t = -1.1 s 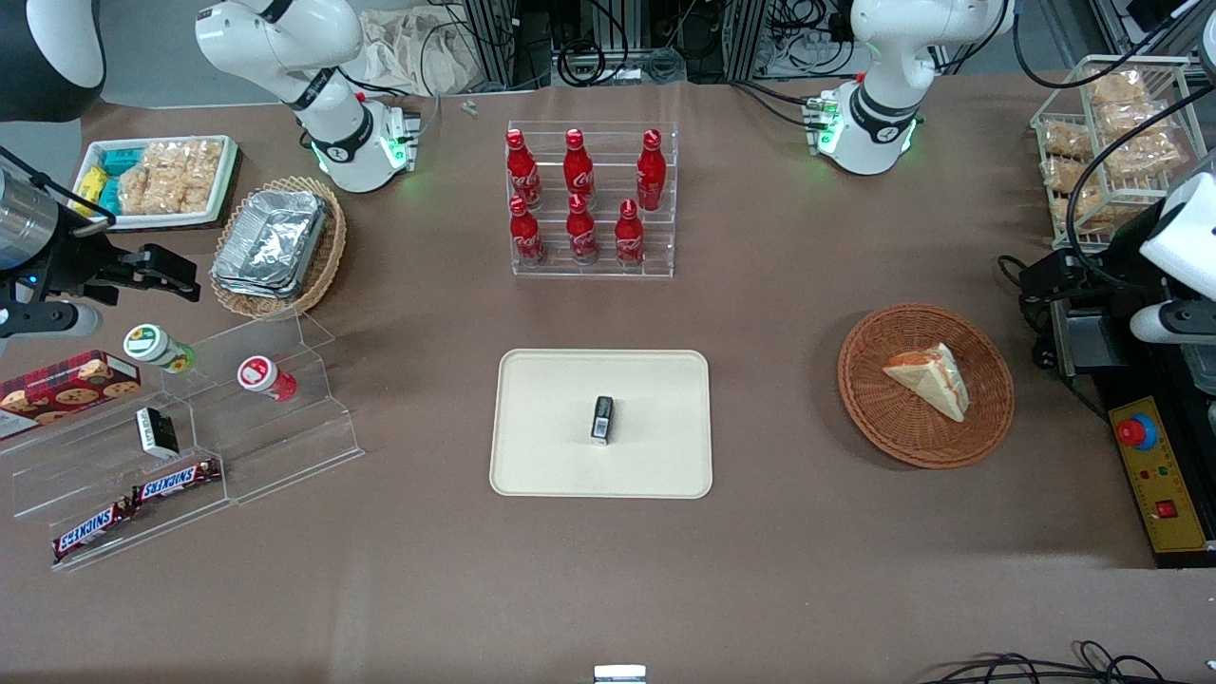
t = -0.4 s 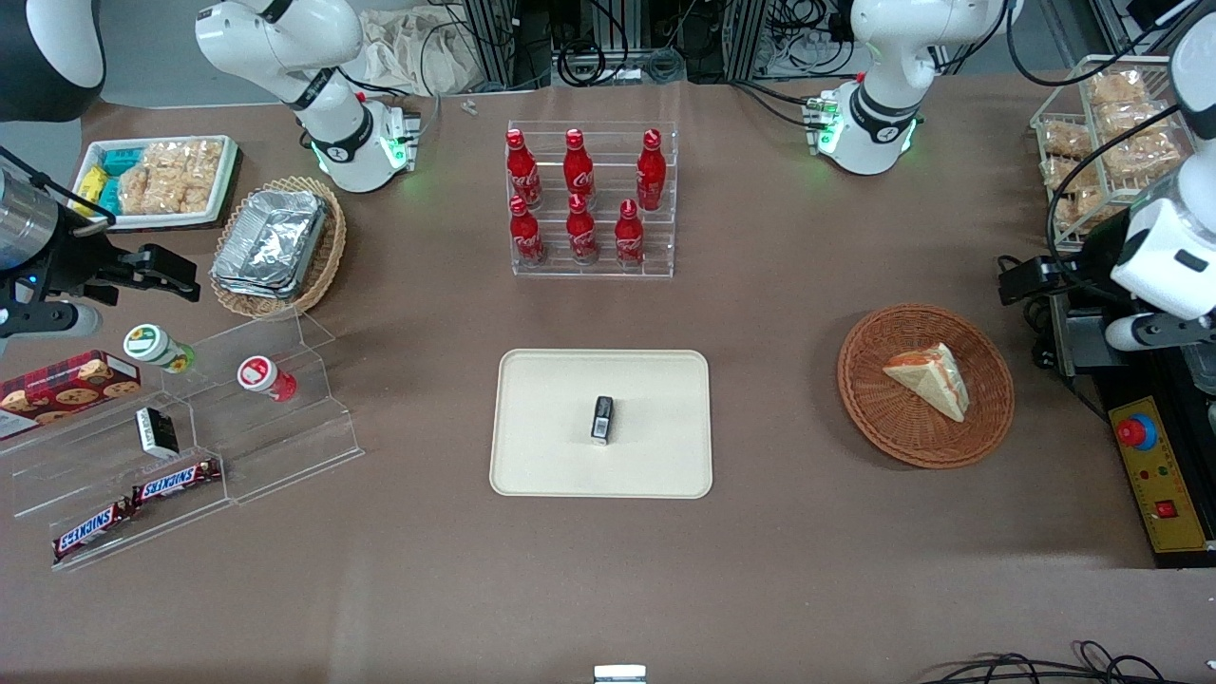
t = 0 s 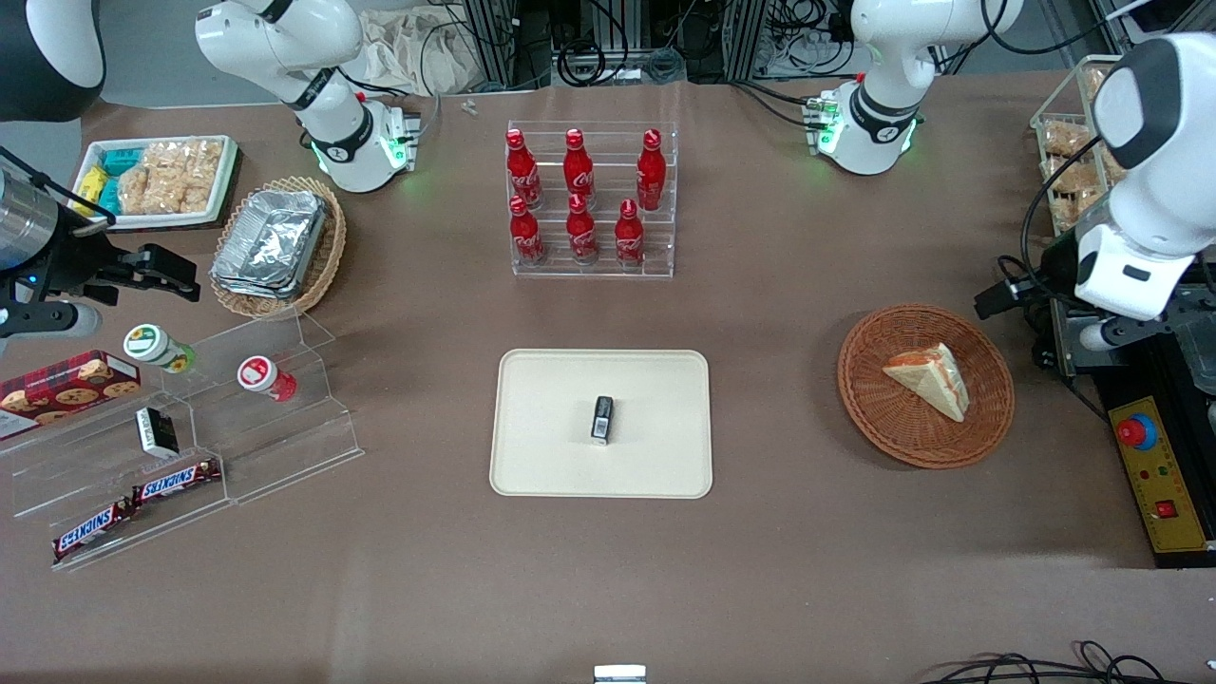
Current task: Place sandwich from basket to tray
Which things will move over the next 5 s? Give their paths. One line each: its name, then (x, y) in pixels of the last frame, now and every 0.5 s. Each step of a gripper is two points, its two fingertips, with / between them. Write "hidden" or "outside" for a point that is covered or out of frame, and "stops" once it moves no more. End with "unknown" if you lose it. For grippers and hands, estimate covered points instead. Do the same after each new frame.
triangular sandwich: (931, 378) (931, 378) (931, 378) (918, 362) (905, 345) (892, 328) (774, 360) (703, 388) (688, 409) (680, 418) (679, 415)
right gripper: (975, 298)/(980, 315) (943, 338)/(949, 349) (916, 368)/(926, 381) (903, 345)/(919, 366) (890, 320)/(913, 350) (877, 296)/(907, 333) (761, 351)/(788, 368) (691, 395)/(717, 400) (674, 421)/(703, 425) (680, 419)/(702, 429) (712, 385)/(715, 407)

